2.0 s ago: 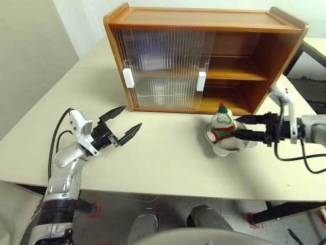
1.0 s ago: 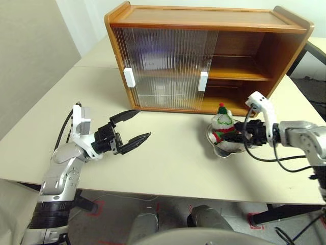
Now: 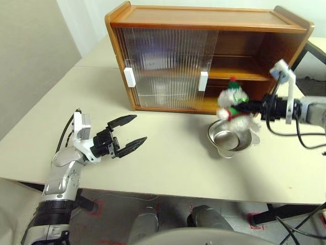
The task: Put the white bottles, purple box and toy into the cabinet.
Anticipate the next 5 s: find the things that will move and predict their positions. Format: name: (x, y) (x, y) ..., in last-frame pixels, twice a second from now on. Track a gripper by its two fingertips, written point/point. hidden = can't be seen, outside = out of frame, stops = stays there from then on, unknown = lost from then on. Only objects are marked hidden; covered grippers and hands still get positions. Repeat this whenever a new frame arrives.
white plush toy with green hat: (237, 109) (239, 70) (241, 51) (237, 51) (235, 51) (234, 53) (234, 53) (234, 53) (235, 55) (234, 58) (232, 59)
steel bowl with tabs: (230, 137) (230, 137) (230, 137) (230, 137) (230, 137) (230, 137) (230, 137) (232, 138) (228, 136) (225, 115) (225, 103)
right gripper: (235, 105)/(231, 107) (240, 66)/(236, 68) (243, 45)/(240, 47) (239, 47)/(233, 51) (256, 51)/(247, 60) (273, 105)/(268, 110) (256, 133)/(254, 134) (252, 137)/(250, 139) (250, 134)/(249, 136) (246, 115)/(244, 116) (246, 101)/(244, 103)

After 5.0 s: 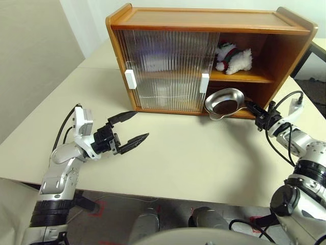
steel bowl with tabs: (225, 103) (227, 97) (227, 92) stops
ribbed glass sliding door: (170, 72) (170, 72) (170, 72) (170, 72) (170, 72) (170, 72) (170, 72) (172, 72) (186, 72) (206, 72) (230, 72)
left gripper: (138, 111)/(149, 133) (138, 114)/(148, 136) (137, 115)/(148, 137) (137, 115)/(148, 137) (136, 116)/(146, 138) (136, 118)/(147, 141) (137, 118)/(147, 141) (137, 118)/(148, 140) (138, 117)/(149, 138) stops
right gripper: (246, 101)/(244, 103) (246, 95)/(244, 97) (245, 94)/(243, 96) (238, 92)/(236, 94) (223, 104)/(221, 105) (193, 99)/(191, 100) (188, 83)/(186, 84) (193, 80)/(192, 81) (206, 76)/(204, 77) (224, 75)/(222, 76) (250, 75)/(247, 76)

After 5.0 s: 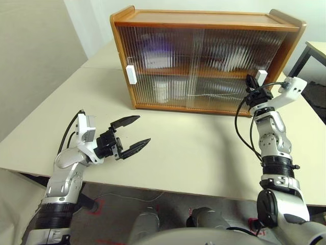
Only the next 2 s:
ribbed glass sliding door: (230, 72) (239, 73) (236, 72) (241, 76) (241, 76)
left gripper: (140, 116)/(151, 138) (141, 116)/(151, 138) (140, 116)/(151, 138) (103, 113)/(122, 123) (61, 111)/(85, 113)
right gripper: (250, 75)/(247, 76) (261, 77)/(259, 78) (251, 80)/(248, 80) (238, 109)/(225, 122) (290, 118)/(273, 118)

